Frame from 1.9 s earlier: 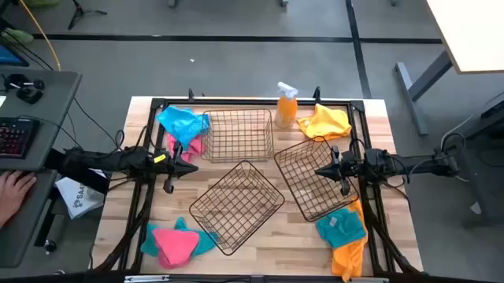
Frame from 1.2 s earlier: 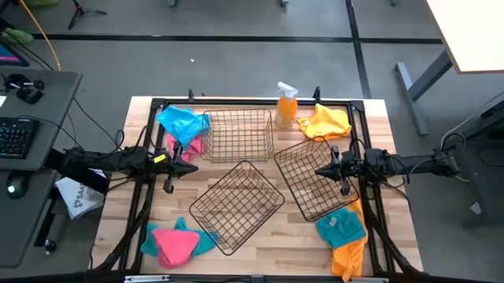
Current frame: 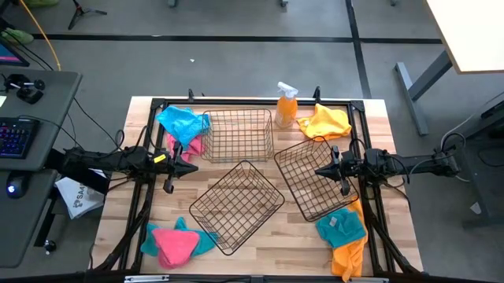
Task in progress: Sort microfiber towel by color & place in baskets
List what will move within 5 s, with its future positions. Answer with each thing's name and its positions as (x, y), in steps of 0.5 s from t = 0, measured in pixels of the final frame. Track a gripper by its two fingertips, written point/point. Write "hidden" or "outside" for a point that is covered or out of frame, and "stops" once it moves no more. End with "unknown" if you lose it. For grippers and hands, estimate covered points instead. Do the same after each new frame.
robot's right gripper: (315, 172)/(315, 172) (315, 172)/(315, 172) (315, 172)/(315, 172) (331, 140)/(331, 140) (355, 101)/(355, 101) (337, 103)/(337, 103) (326, 106)/(333, 107) (324, 116)/(335, 117) (327, 119)/(333, 119) (328, 112)/(329, 112) (330, 126)/(340, 122)

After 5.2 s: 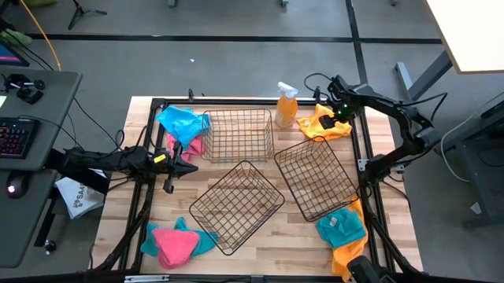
yellow-orange towel: (324, 123) (325, 124) (328, 117) (329, 72) (285, 88) (246, 133) (242, 141) stops
robot's right gripper: (327, 127)/(339, 123) (328, 132)/(339, 127) (337, 126)/(337, 125) (347, 76)/(347, 76) (283, 75)/(283, 75) (254, 125)/(254, 125) (247, 136)/(253, 128) (292, 196)/(292, 186) (348, 260)/(350, 243) (347, 275)/(358, 262) (342, 269)/(352, 261)

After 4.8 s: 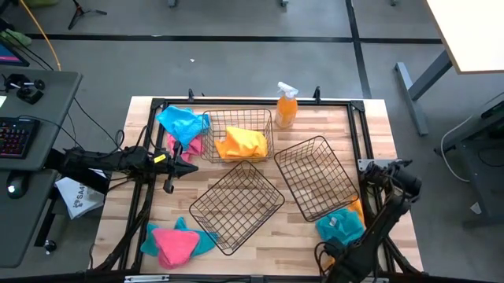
orange towel: (346, 242) (348, 234) (316, 248) (280, 197) (233, 138) (235, 135) (239, 141) (239, 142) (240, 141) stops
teal towel: (340, 227) (336, 231) (292, 247) stops
robot's right gripper: (342, 272)/(355, 261) (348, 271)/(349, 270) (332, 233)/(332, 233) (277, 189)/(277, 189) (243, 100)/(243, 100) (217, 124)/(217, 124) (239, 122)/(239, 122) (241, 128)/(241, 128) (238, 137)/(248, 130) (268, 198)/(273, 181) (303, 247)/(319, 235)

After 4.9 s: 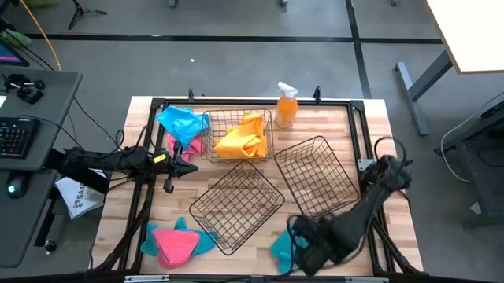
teal towel: (295, 246) (295, 246) (294, 246) (292, 245) (300, 234) (312, 187) (312, 177) (308, 183) stops
robot's left gripper: (198, 169)/(198, 169) (198, 169)/(198, 169) (198, 169)/(198, 169) (198, 169)/(198, 169) (198, 169)/(198, 169) (198, 169)/(198, 169) (198, 169)/(198, 169) (198, 169)/(198, 169) (181, 152)/(181, 152) (187, 115)/(189, 117) (182, 115)/(190, 116)
robot's right gripper: (301, 249)/(314, 233) (299, 248)/(319, 244) (298, 245)/(316, 243) (295, 248)/(311, 245) (303, 240)/(304, 240) (324, 166)/(325, 166) (316, 173)/(322, 170) (286, 174)/(295, 169) (276, 166)/(279, 159) (269, 135)/(277, 128) (272, 125)/(277, 118)

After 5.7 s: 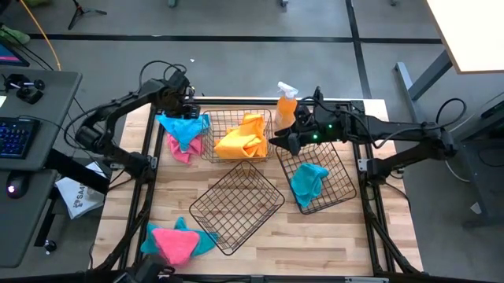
bright blue towel: (183, 125) (183, 125) (183, 125) (184, 127) (185, 127) (185, 128) (186, 128) (181, 97) (201, 87) (259, 120) (296, 149)
robot's left gripper: (181, 118)/(188, 119) (182, 118)/(189, 118) (183, 111)/(189, 114) (186, 126)/(188, 133) (187, 123)/(189, 130) (191, 127)/(193, 134) (190, 127)/(190, 127) (175, 93)/(175, 93) (186, 78)/(186, 78) (250, 111)/(250, 111) (292, 141)/(292, 141)
robot's right gripper: (269, 140)/(275, 134) (269, 143)/(275, 137) (269, 143)/(275, 136) (269, 142)/(275, 135) (269, 142)/(275, 135) (269, 141)/(275, 134) (270, 141)/(276, 134) (270, 141)/(276, 133) (285, 125)/(289, 115) (299, 111)/(303, 100) (302, 104)/(306, 94)

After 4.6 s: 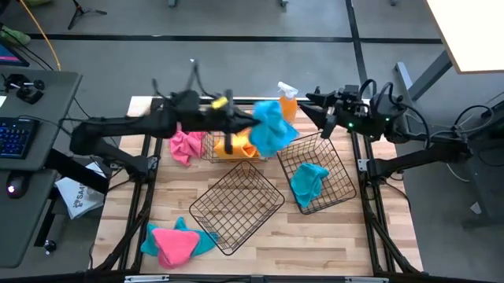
bright blue towel: (272, 128) (302, 154) (304, 160) (306, 166) (306, 170) (306, 174) stops
robot's left gripper: (262, 119)/(262, 119) (295, 145)/(295, 145) (300, 154)/(300, 154) (303, 158)/(303, 158) (299, 159)/(300, 167) (297, 143)/(296, 155) (274, 133)/(273, 143) (204, 122)/(209, 130) (182, 136)/(189, 143) (185, 136)/(187, 146) (189, 136)/(190, 145)

